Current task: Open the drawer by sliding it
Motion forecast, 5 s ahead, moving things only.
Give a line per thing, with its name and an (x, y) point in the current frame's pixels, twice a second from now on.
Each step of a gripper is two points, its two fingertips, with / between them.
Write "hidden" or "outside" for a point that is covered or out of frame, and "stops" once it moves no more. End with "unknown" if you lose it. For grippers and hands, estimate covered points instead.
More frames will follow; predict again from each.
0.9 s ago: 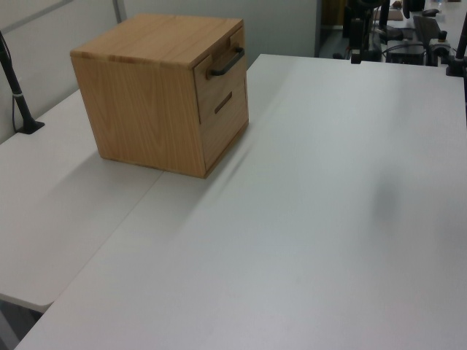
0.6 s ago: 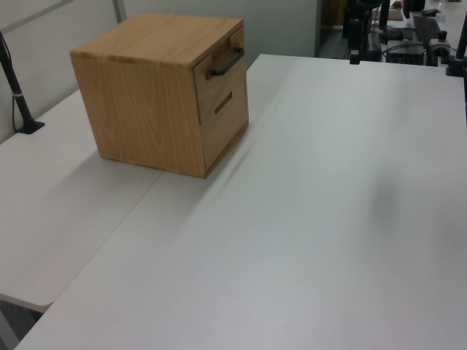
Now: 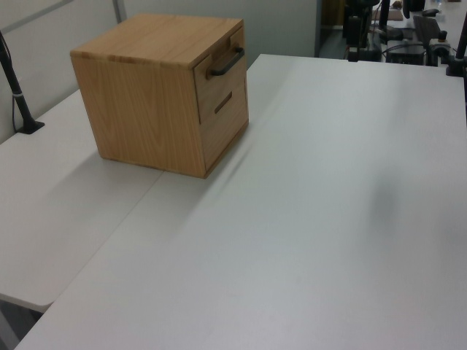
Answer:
wooden drawer with black handle: (196, 75) (196, 75) (196, 75) (196, 75) (196, 75) (196, 75) (196, 75) (198, 75) (222, 78) (245, 80) (249, 80)
gripper: (361, 48)/(353, 61) (366, 47)/(346, 58) (346, 63)/(311, 63) (294, 71)/(264, 57) (257, 71)/(235, 48) (238, 70)/(225, 51) (232, 67)/(225, 57) (232, 67)/(228, 63) (257, 70)/(253, 65) (288, 74)/(284, 70) (301, 78)/(290, 65)

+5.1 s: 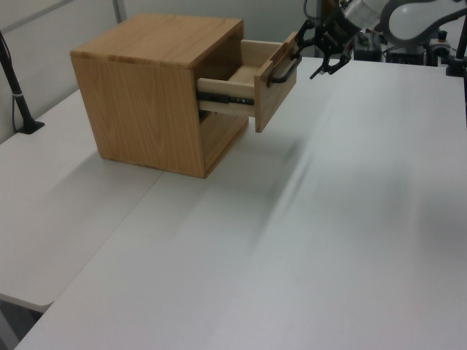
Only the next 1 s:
gripper: (310, 77)/(292, 60) (337, 48)/(305, 31) (361, 43)/(332, 47)

